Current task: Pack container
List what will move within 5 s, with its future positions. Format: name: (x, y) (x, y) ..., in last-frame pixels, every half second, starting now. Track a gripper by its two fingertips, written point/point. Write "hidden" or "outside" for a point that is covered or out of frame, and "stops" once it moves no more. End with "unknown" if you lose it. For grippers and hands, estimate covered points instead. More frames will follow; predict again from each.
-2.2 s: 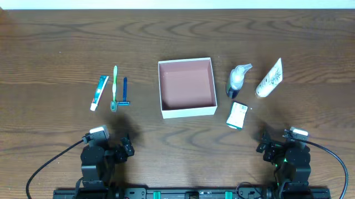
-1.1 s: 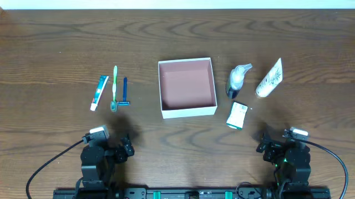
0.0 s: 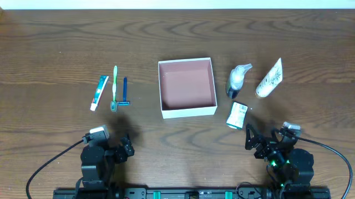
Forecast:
teal and white toothpaste tube: (99, 93) (99, 93) (99, 93) (99, 93) (99, 93) (98, 93) (97, 94) (150, 65) (164, 78) (174, 90) (173, 95)
robot's left gripper: (104, 132)/(130, 128) (104, 132)/(130, 127) (86, 94)/(117, 87) (75, 81)/(104, 82) (80, 87)/(104, 91) (91, 89)/(100, 90) (91, 88)/(95, 88) (137, 71)/(139, 71) (178, 81)/(180, 81) (177, 89)/(182, 88) (173, 84)/(185, 82)

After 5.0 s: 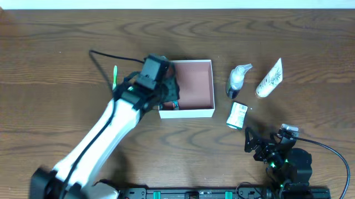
green toothbrush: (114, 89) hidden (114, 89) (116, 88) (119, 84) (174, 83) (173, 88) (171, 91) (166, 96) stops
robot's left gripper: (173, 84)/(185, 82) (106, 83)/(123, 80) (106, 81)/(121, 80) (115, 82)/(116, 82) (124, 76)/(126, 76) (181, 78)/(182, 78) (177, 80)/(178, 80) (175, 84)/(176, 84) (168, 86)/(179, 86) (148, 78)/(166, 77) (115, 79)/(131, 79)

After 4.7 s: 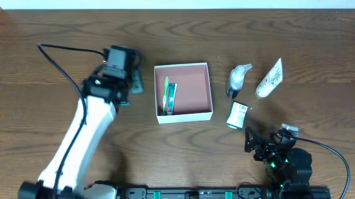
blue razor: (124, 93) (124, 93) (124, 93) (133, 91) (146, 93) (158, 98) (165, 102) stops
robot's left gripper: (121, 75)/(139, 72) (116, 83)/(129, 83) (127, 83)/(131, 83) (127, 83)/(128, 83) (173, 82)/(173, 82) (174, 88)/(175, 88) (165, 85)/(180, 86) (117, 93)/(146, 91) (90, 101)/(123, 94) stops
robot's right gripper: (248, 128)/(270, 132) (248, 128)/(270, 132) (248, 128)/(270, 132) (248, 128)/(270, 132) (248, 128)/(270, 132) (248, 128)/(270, 132) (248, 128)/(270, 132) (248, 128)/(270, 132) (238, 130)/(257, 130) (234, 90)/(264, 88) (225, 73)/(251, 78)

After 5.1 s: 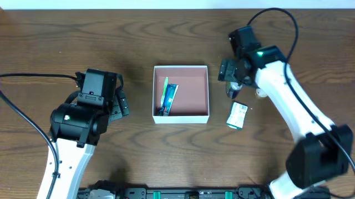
clear pump bottle: (236, 81) (236, 81) (240, 79) (207, 83) (196, 79) stops
white tube with leaf print: (271, 80) (271, 80) (271, 80) (271, 80) (271, 80) (271, 80) (271, 80) (270, 78) (267, 76) (265, 73) (247, 74)
robot's right gripper: (225, 74)/(250, 80) (230, 73)/(245, 77) (236, 74)/(246, 76) (210, 72)/(222, 72) (191, 73)/(201, 72) (193, 68)/(203, 66) (190, 73)/(212, 67) (257, 61)/(290, 70) (272, 69)/(293, 78) (278, 76)/(278, 76) (244, 85)/(244, 85)

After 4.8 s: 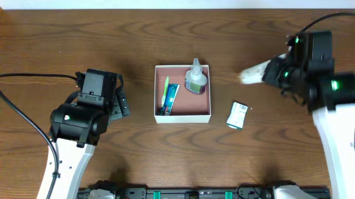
white tube with leaf print: (263, 71) (223, 77) (198, 81) stops
small white and green soap packet: (237, 116) (237, 116) (237, 116) (237, 116) (237, 116) (237, 116) (237, 114) (237, 113) (229, 109) (204, 104) (189, 101)
robot's right gripper: (268, 71)/(268, 71) (215, 92)/(215, 92) (202, 83)/(202, 83) (196, 82)/(210, 81) (230, 84)/(260, 88) (232, 105)/(255, 115) (229, 110)/(246, 118) (235, 114)/(241, 117) (227, 105)/(235, 107) (198, 113)/(206, 109) (192, 110)/(196, 103)

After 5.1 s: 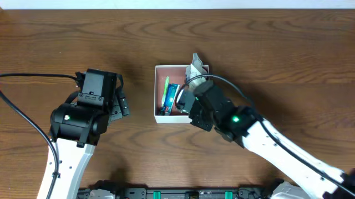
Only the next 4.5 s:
small white and green soap packet: (187, 101) (181, 99) (189, 108) stops
robot's left gripper: (89, 101)/(122, 94) (89, 101)/(122, 94) (89, 101)/(122, 94) (89, 101)/(122, 94) (89, 101)/(122, 94) (89, 101)/(122, 94) (89, 101)/(122, 94) (89, 101)/(122, 94) (76, 117)/(109, 107) (89, 130)/(118, 123)
robot's right gripper: (192, 110)/(195, 103) (192, 106)/(194, 99) (194, 113)/(200, 96) (200, 111)/(228, 86) (231, 111)/(266, 92) (262, 110)/(294, 107) (257, 120)/(286, 118) stops

